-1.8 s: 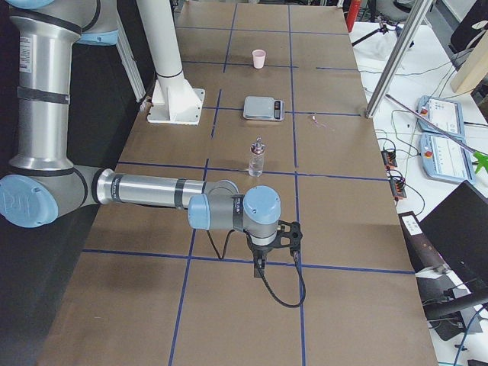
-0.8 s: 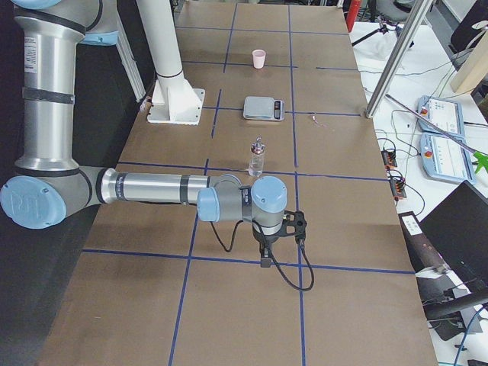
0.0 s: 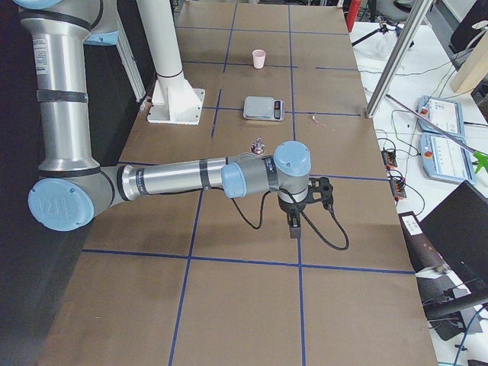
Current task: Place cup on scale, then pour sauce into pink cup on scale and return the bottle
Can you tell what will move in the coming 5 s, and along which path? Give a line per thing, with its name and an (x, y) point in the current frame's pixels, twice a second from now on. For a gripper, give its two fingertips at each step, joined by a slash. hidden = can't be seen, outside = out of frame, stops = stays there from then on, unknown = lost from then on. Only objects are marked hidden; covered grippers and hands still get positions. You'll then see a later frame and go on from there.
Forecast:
pink cup: (258, 59) (258, 59) (258, 59) (258, 59) (258, 59) (258, 59) (259, 59) (265, 62) (273, 66) (274, 74) (268, 87)
robot's left gripper: outside (295, 0)/(288, 5) (284, 25)/(279, 29) (271, 42)/(267, 46) (266, 47)/(263, 51) (263, 51)/(261, 54) (262, 54)/(261, 55) (263, 54)/(263, 54) (271, 57)/(271, 58) (277, 67)/(277, 67) (268, 82)/(268, 82)
robot's right gripper: (290, 209)/(294, 235) (292, 202)/(297, 228) (291, 204)/(295, 230) (289, 205)/(293, 231) (287, 206)/(291, 232) (285, 207)/(289, 233) (284, 208)/(287, 234) stops

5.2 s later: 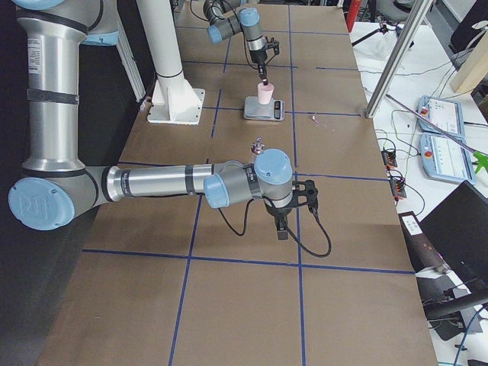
robot's left gripper: (267, 85)/(267, 86) (264, 89)/(264, 89) (263, 89)/(263, 90) (263, 89)/(263, 90) (262, 84)/(262, 88) (272, 62)/(269, 71) (290, 36)/(285, 46) (294, 20)/(292, 31) (292, 0)/(288, 9) outside/(279, 4) outside/(279, 4)
robot's right gripper: (280, 209)/(283, 234) (280, 208)/(283, 233) (278, 206)/(281, 232) (277, 206)/(280, 232) (277, 206)/(280, 231) (279, 201)/(282, 226) (281, 184)/(282, 210) (279, 162)/(279, 186) (271, 137)/(270, 159) (255, 128)/(253, 147) (243, 130)/(240, 147)

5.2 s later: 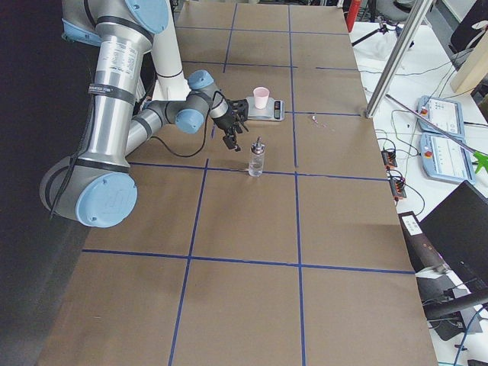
clear glass sauce bottle with metal spout: (256, 159) (256, 159) (256, 159) (257, 159) (257, 160) (257, 160) (259, 157) (261, 154) (265, 147) (270, 134) (272, 127)
robot's right gripper: (241, 133)/(239, 150) (249, 153)/(248, 169) (256, 157)/(255, 173) (257, 158)/(256, 174) (258, 156)/(257, 173) (259, 155)/(258, 171) (260, 157)/(259, 171) (264, 155)/(263, 166) (268, 140)/(270, 151) (272, 133)/(275, 142) (275, 126)/(278, 133)

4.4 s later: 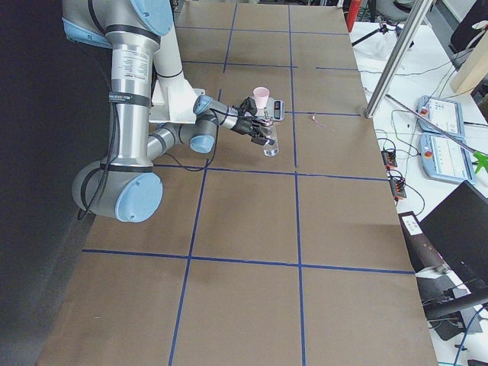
clear glass sauce bottle with metal spout: (269, 136) (271, 129) (272, 122) (269, 115) (266, 108) (267, 105) (271, 107) (274, 104) (277, 101) (279, 98) (280, 97)
robot's right gripper: (271, 136)/(274, 145) (274, 127)/(277, 135) (275, 124)/(278, 131) (274, 118)/(278, 121) (266, 110)/(272, 107) (266, 110)/(272, 104) (270, 111)/(276, 105) (275, 108)/(281, 98) (278, 104)/(284, 93) stops

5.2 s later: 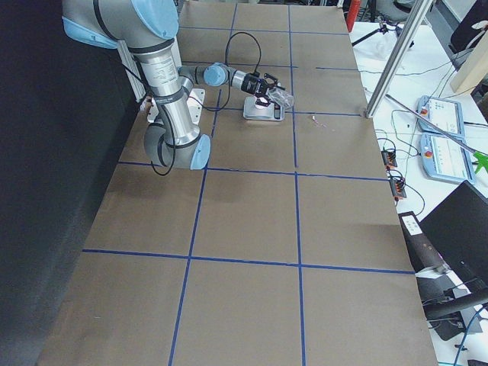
clear glass sauce bottle with metal spout: (280, 97) (280, 97) (280, 97) (280, 97) (280, 97) (278, 95) (275, 93) (271, 92) (268, 94) (265, 113) (264, 127)
robot's right gripper: (281, 104)/(285, 91) (281, 104)/(285, 91) (281, 104)/(285, 91) (281, 104)/(285, 91) (280, 104)/(285, 91) (280, 103)/(285, 90) (277, 100)/(282, 89) (271, 98)/(277, 95) (269, 97)/(272, 102) (268, 111)/(269, 120) (266, 134)/(266, 144)

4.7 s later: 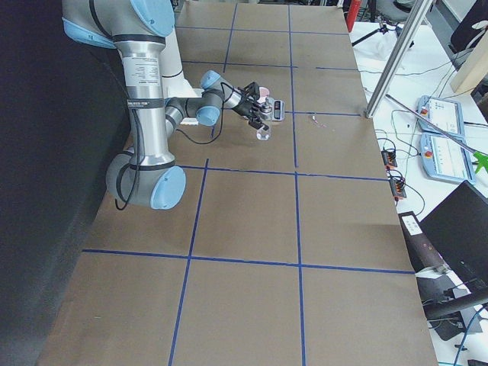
clear glass sauce bottle with metal spout: (265, 121) (264, 130) (263, 139) (262, 148) (262, 152) stops
robot's right gripper: (267, 120)/(268, 129) (265, 138)/(266, 148) (265, 145)/(265, 156) (265, 148)/(265, 159) (266, 151)/(265, 162) (265, 152)/(265, 162) (264, 150)/(263, 165) (261, 150)/(260, 165) (251, 151)/(250, 166) (242, 160)/(242, 176) (252, 186)/(255, 205)

